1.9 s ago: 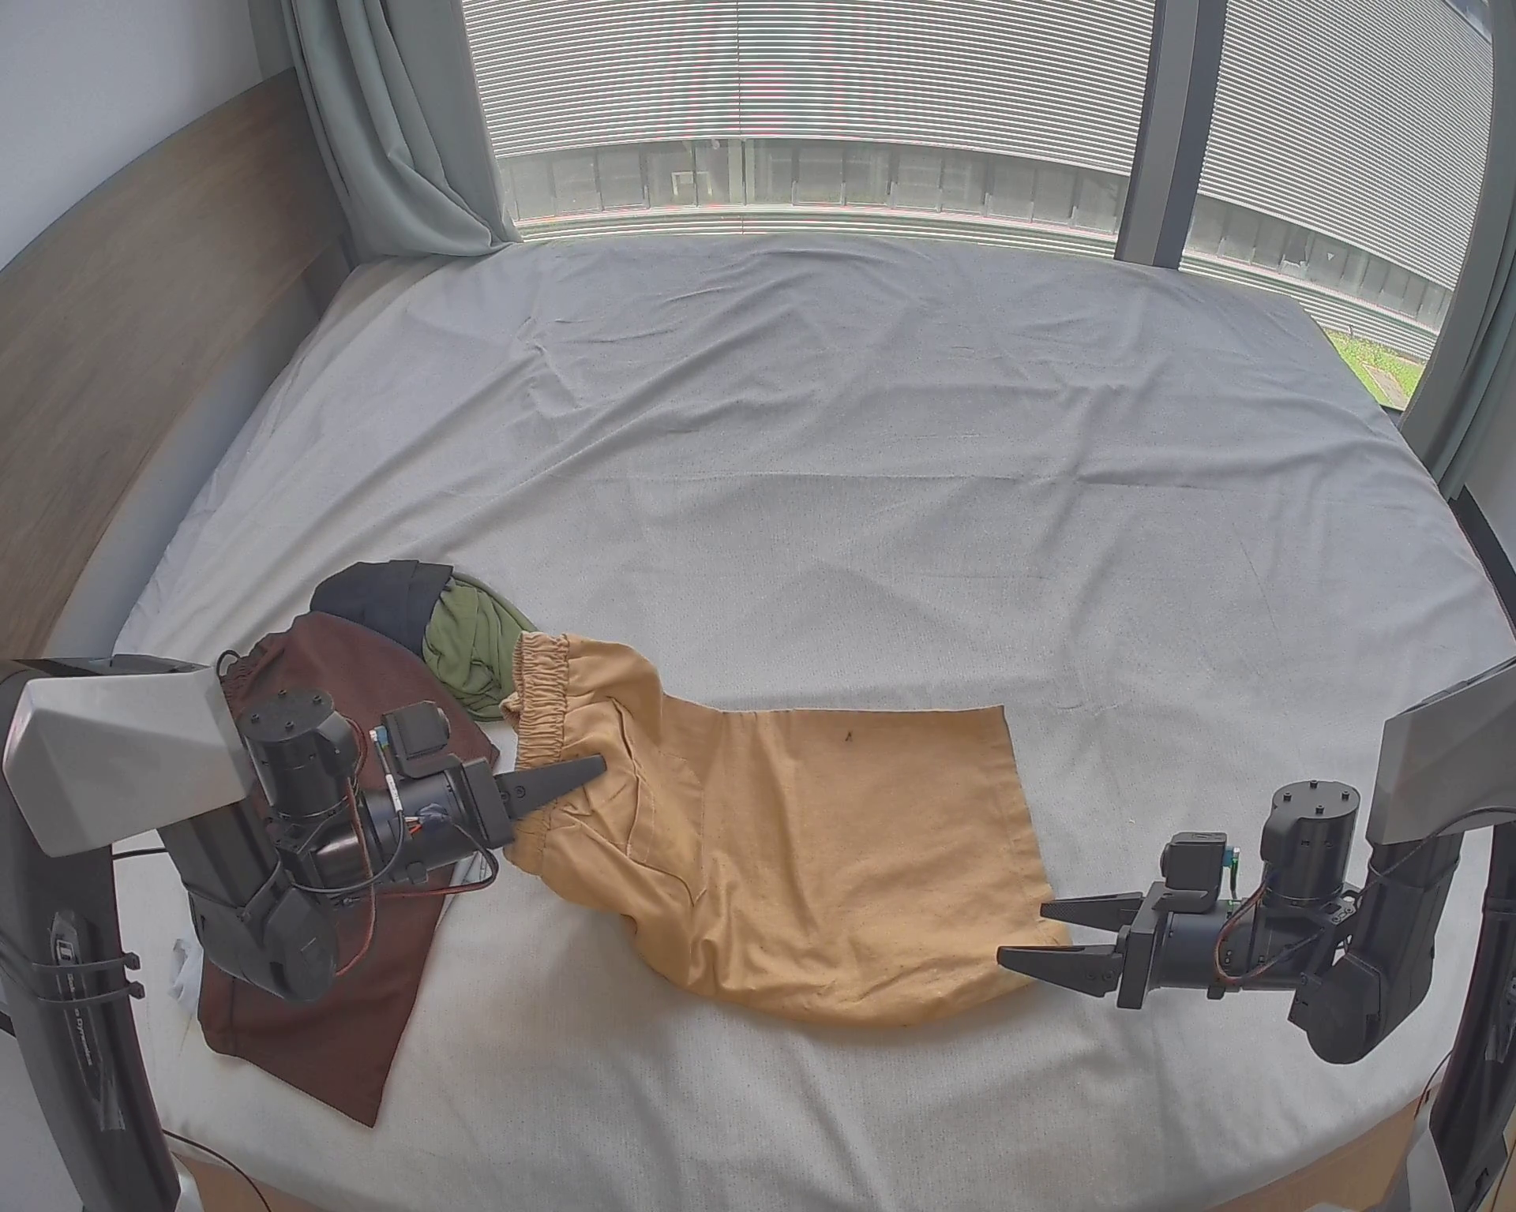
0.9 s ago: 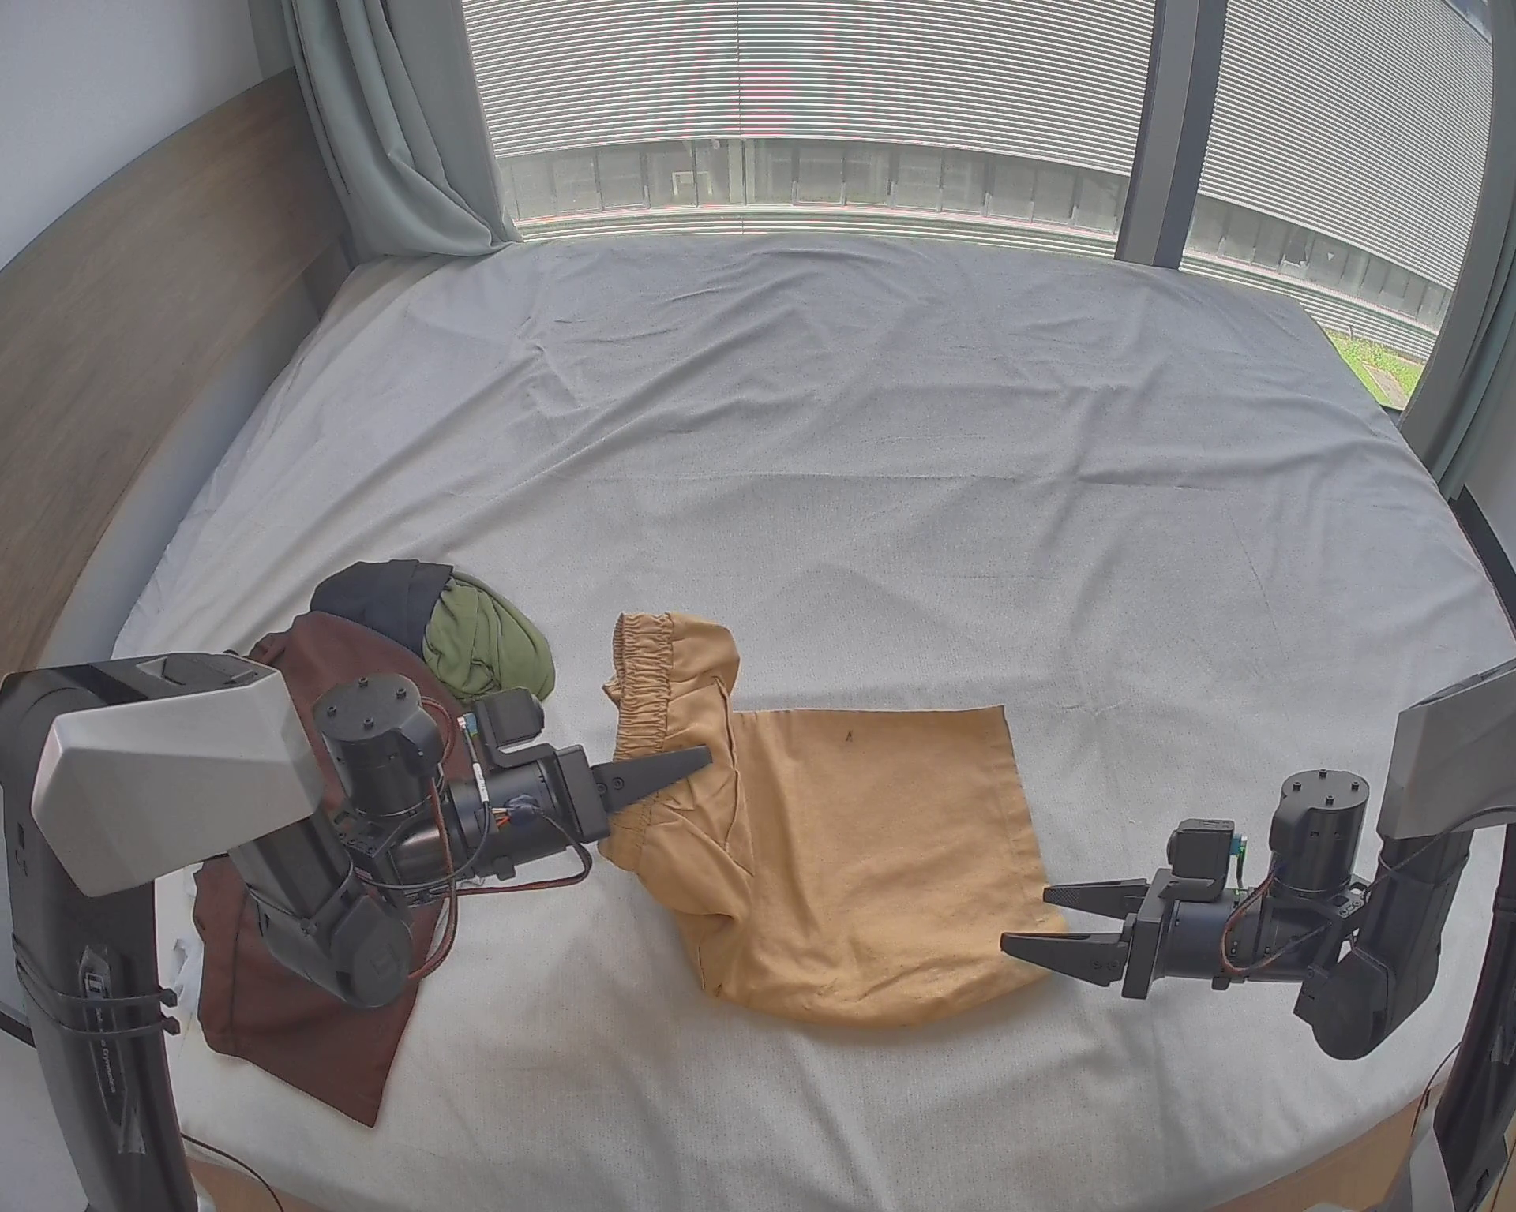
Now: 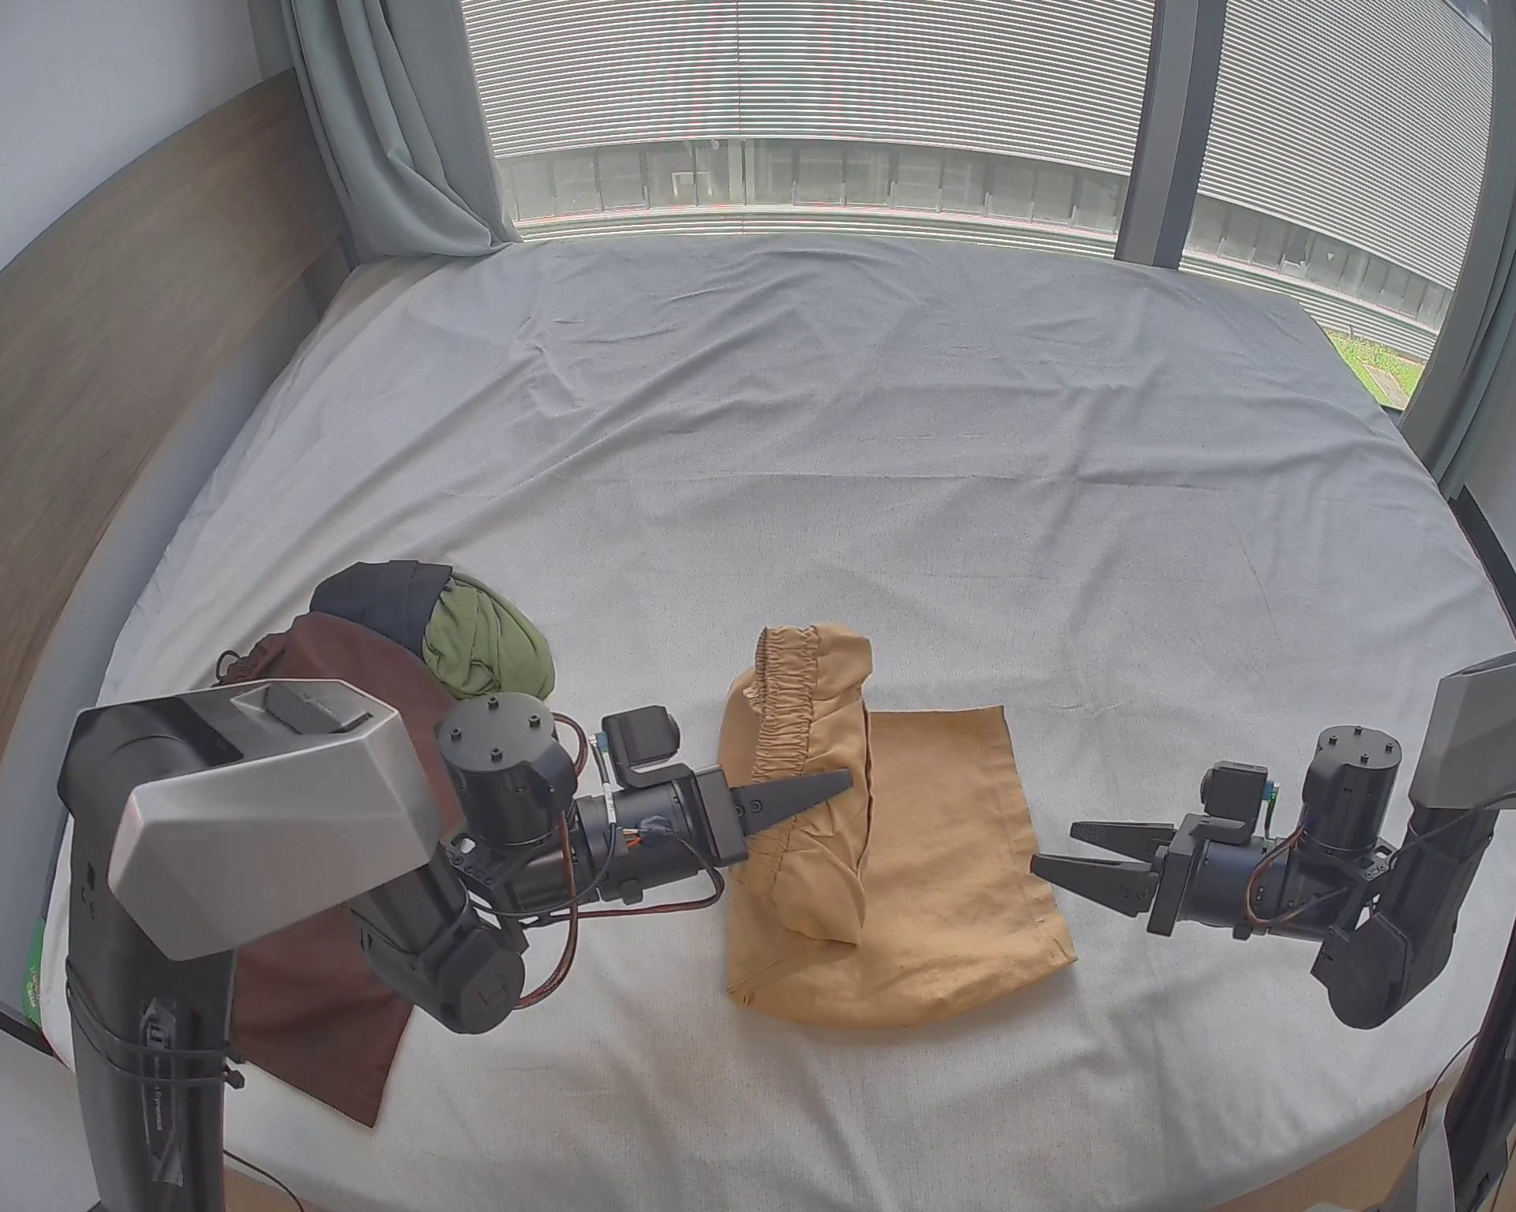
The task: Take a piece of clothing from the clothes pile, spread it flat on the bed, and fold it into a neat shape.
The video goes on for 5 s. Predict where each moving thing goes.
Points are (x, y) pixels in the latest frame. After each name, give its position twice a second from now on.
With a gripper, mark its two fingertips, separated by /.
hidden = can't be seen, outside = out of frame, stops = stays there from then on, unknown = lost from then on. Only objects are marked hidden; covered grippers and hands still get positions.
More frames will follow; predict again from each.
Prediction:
robot's left gripper: (839, 783)/(846, 781) (888, 828)/(895, 826) (901, 840)/(909, 838) (876, 837)/(933, 825) (820, 817)/(878, 804) (683, 782)/(732, 774) (593, 801)/(629, 806) (538, 783)/(573, 793) (538, 792)/(577, 808) (537, 791)/(580, 816) (538, 786)/(589, 856)
robot's right gripper: (1035, 858)/(1074, 825) (1045, 840)/(1084, 807) (1044, 838)/(1083, 805) (1042, 841)/(1081, 807) (1009, 871)/(1051, 834) (973, 929)/(1020, 892) (965, 970)/(1014, 930) (968, 1008)/(1019, 962) (967, 1011)/(1018, 967) (1011, 946)/(1062, 903) (1029, 944)/(1079, 909)

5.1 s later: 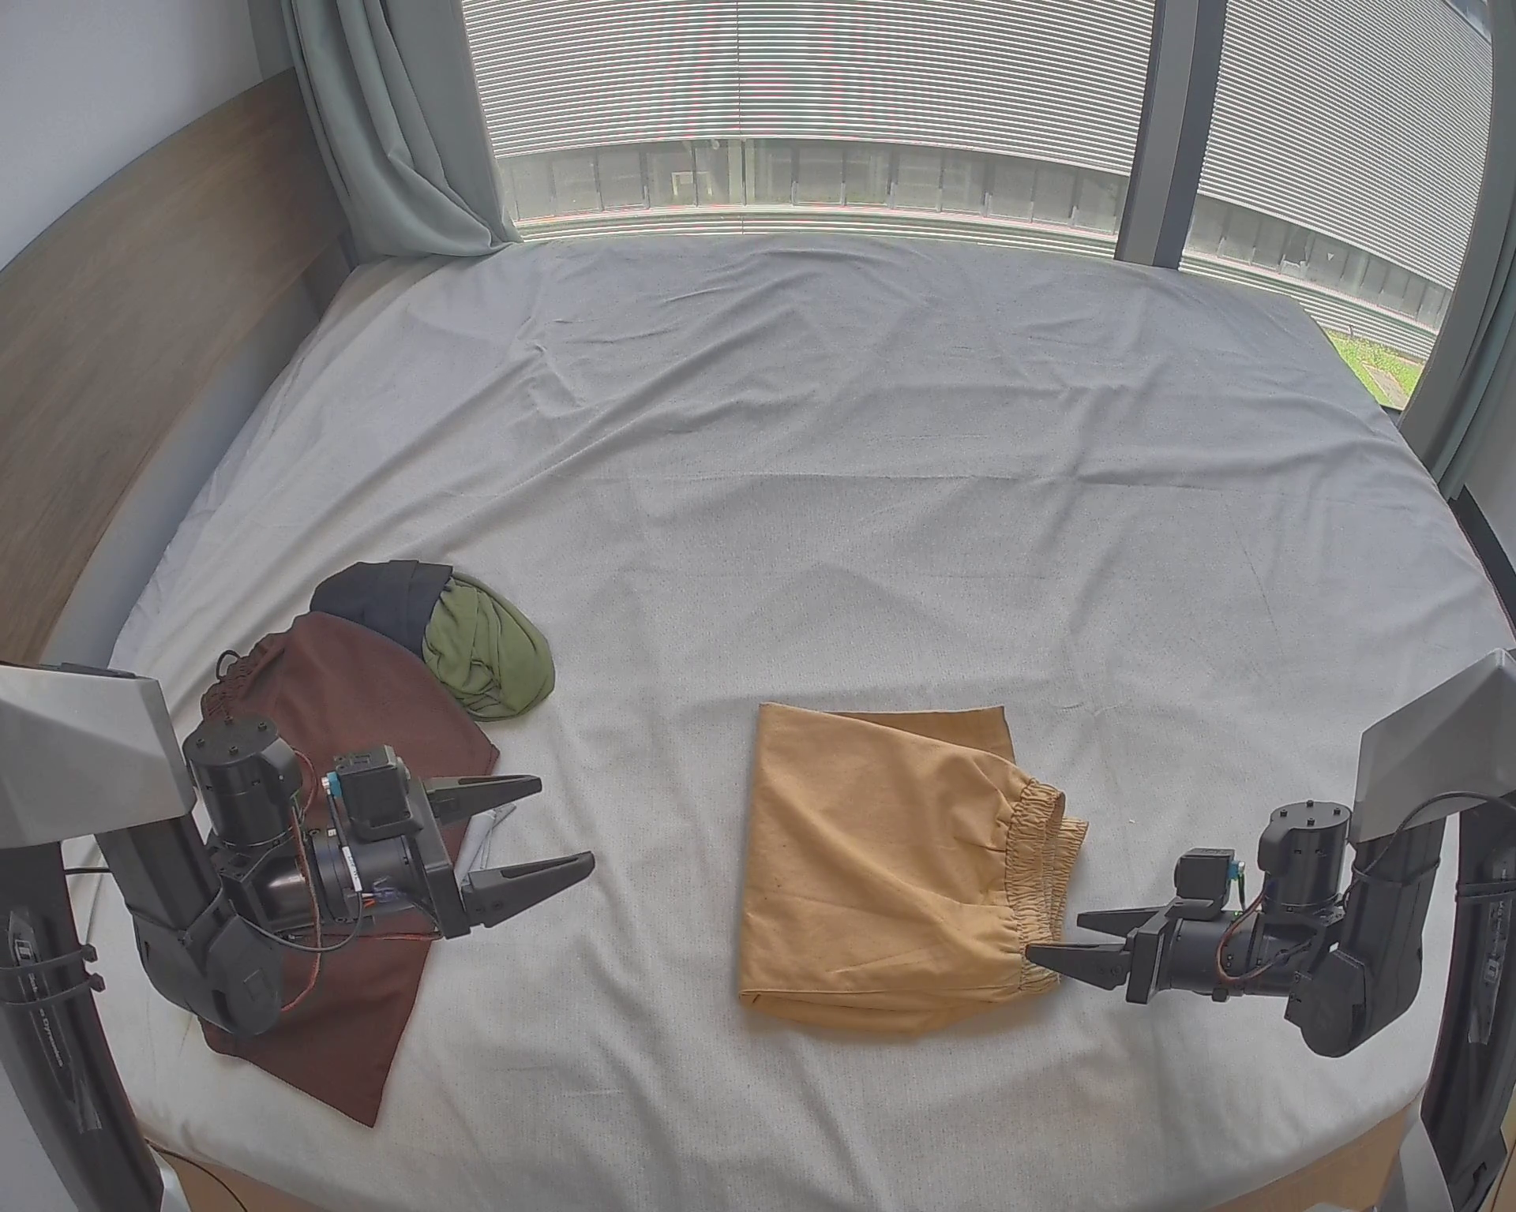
tan shorts: (895, 866) (895, 866) (895, 866) (895, 866) (897, 865) (895, 861) (890, 848) (883, 824) (876, 796) (868, 769) (851, 695)
robot's right gripper: (1029, 948)/(1080, 916) (1019, 963)/(1069, 947) (976, 964)/(1027, 955) (944, 956)/(996, 945) (967, 949)/(977, 947) (965, 944)/(976, 941) (958, 900)/(970, 896) (946, 857)/(956, 851) (951, 811)/(959, 803) (949, 759)/(955, 750) (925, 639)/(929, 634)

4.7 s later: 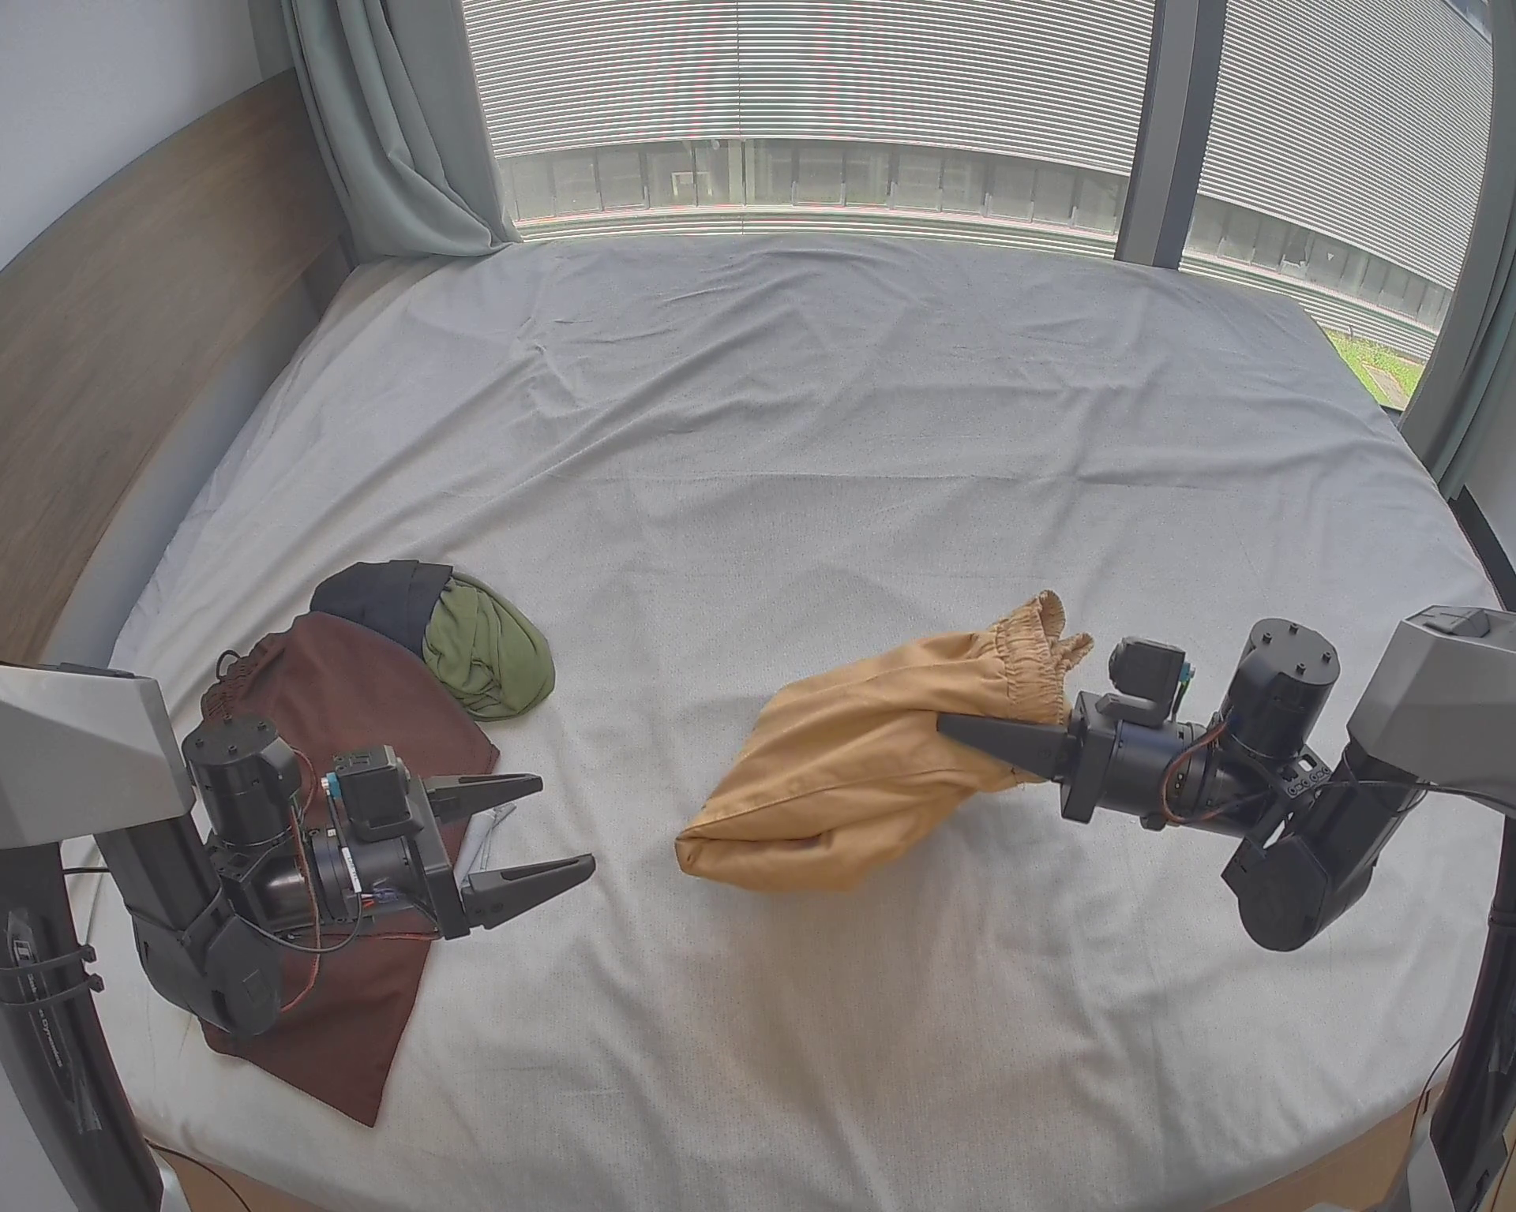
tan shorts: (865, 757) (842, 653) (825, 657) (826, 627) (827, 561) (817, 639) (820, 708) (820, 713) stops
robot's right gripper: (942, 716)/(947, 708) (911, 595)/(914, 592) (885, 617)/(889, 615) (890, 588)/(893, 586) (890, 518)/(892, 518) (881, 611)/(884, 612) (879, 743)/(884, 743) (879, 767)/(887, 767) (891, 797)/(924, 798) (936, 831)/(972, 822) (942, 668)/(967, 666)

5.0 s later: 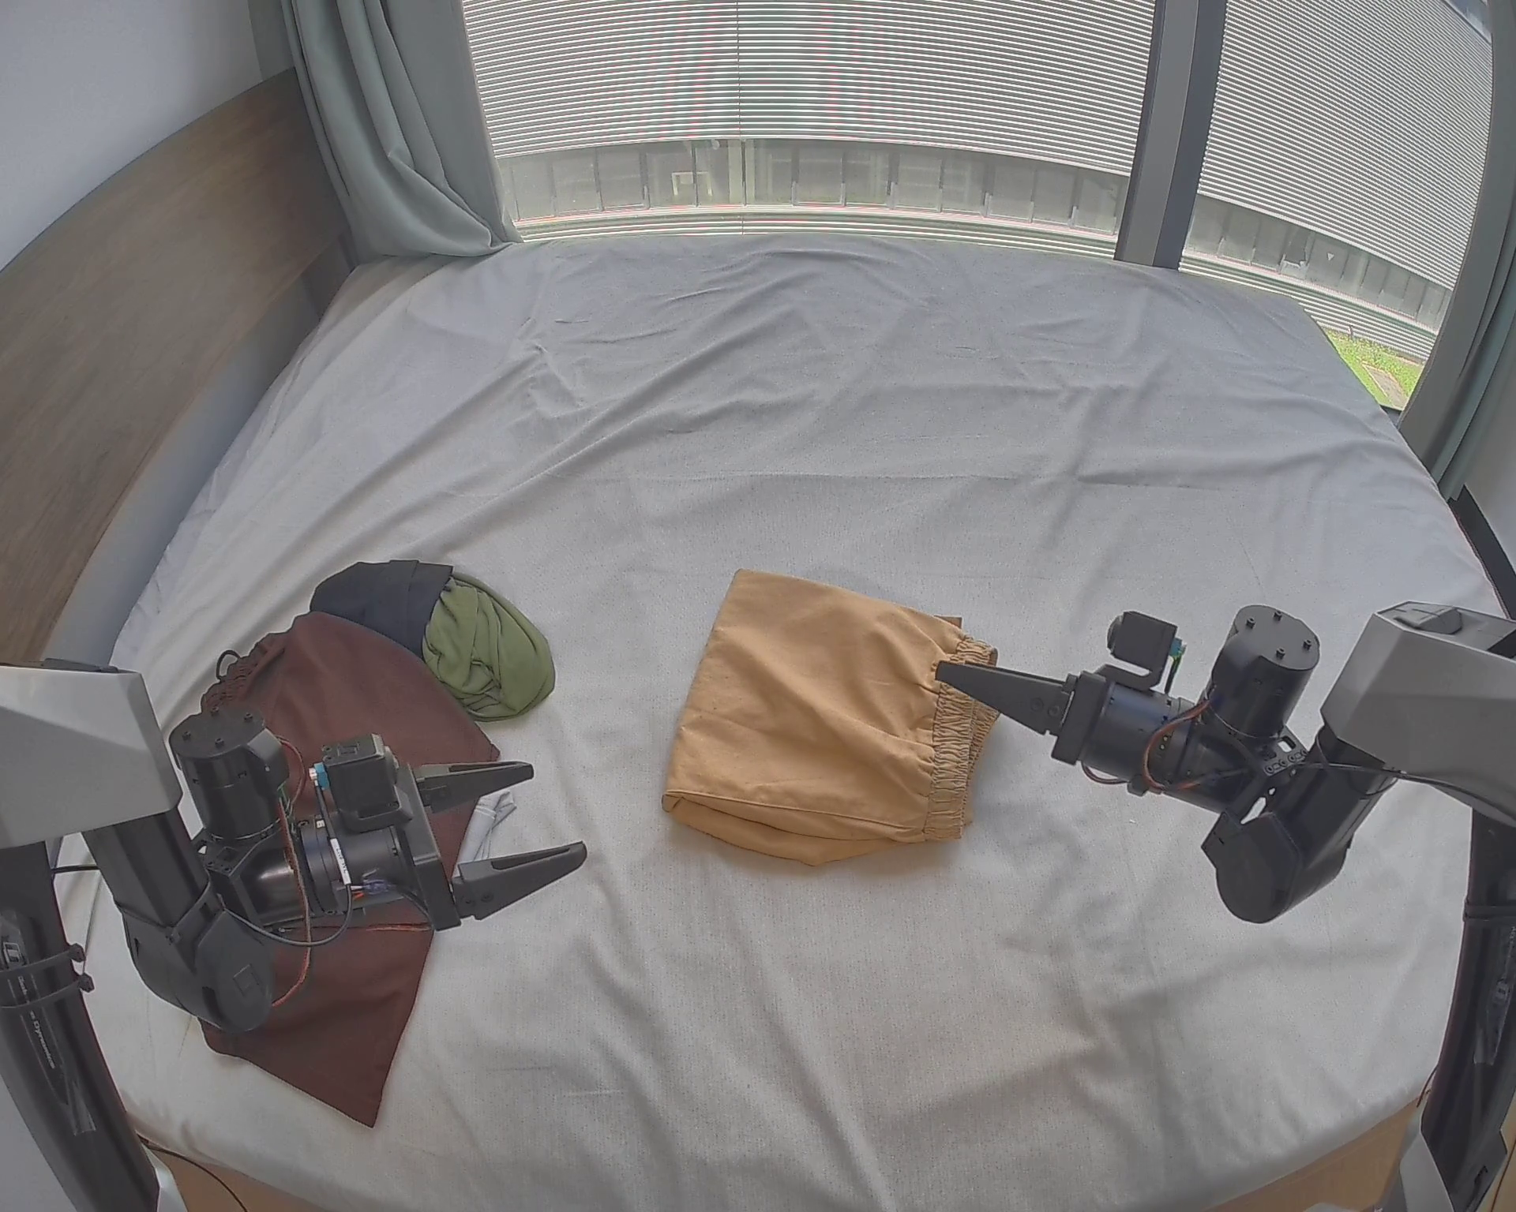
robot's left gripper: (531, 774)/(581, 853) (532, 775)/(582, 854) (532, 776)/(582, 855) (540, 774)/(590, 859) (551, 808)/(592, 921) (581, 924)/(602, 1130) (508, 1038)/outside (307, 1059)/outside (173, 1089)/outside (84, 1007)/(194, 1099) (63, 1014)/(170, 1071)
robot's right gripper: (942, 668)/(967, 666) (896, 680)/(925, 678) (889, 731)/(920, 728) (909, 700)/(945, 698) (988, 701)/(1029, 677) (1129, 790)/(1166, 715) (1295, 795)/(1333, 694) (1404, 967)/(1441, 835) (1412, 1041)/(1485, 947) (1437, 1008)/outside (1442, 1001)/outside

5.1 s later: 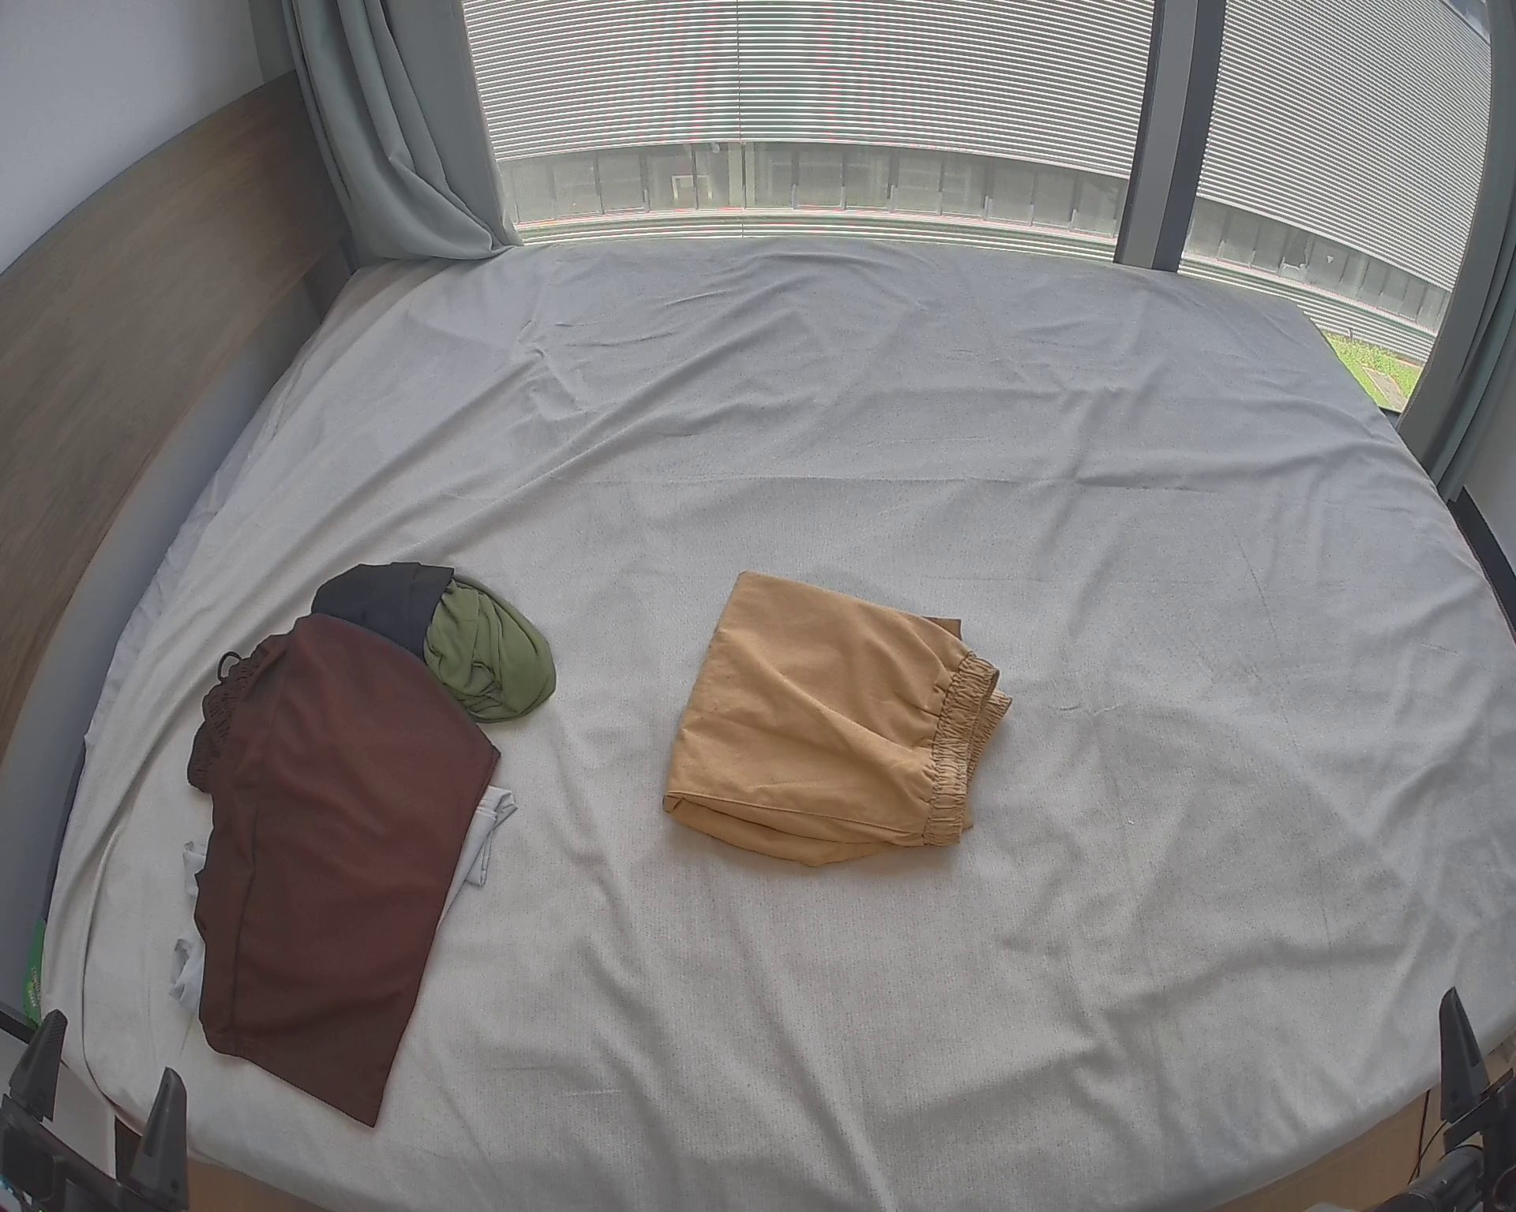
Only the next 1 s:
robot's right gripper: (1451, 991)/outside (1418, 1027)/(1503, 954) (1422, 1021)/(1502, 960)

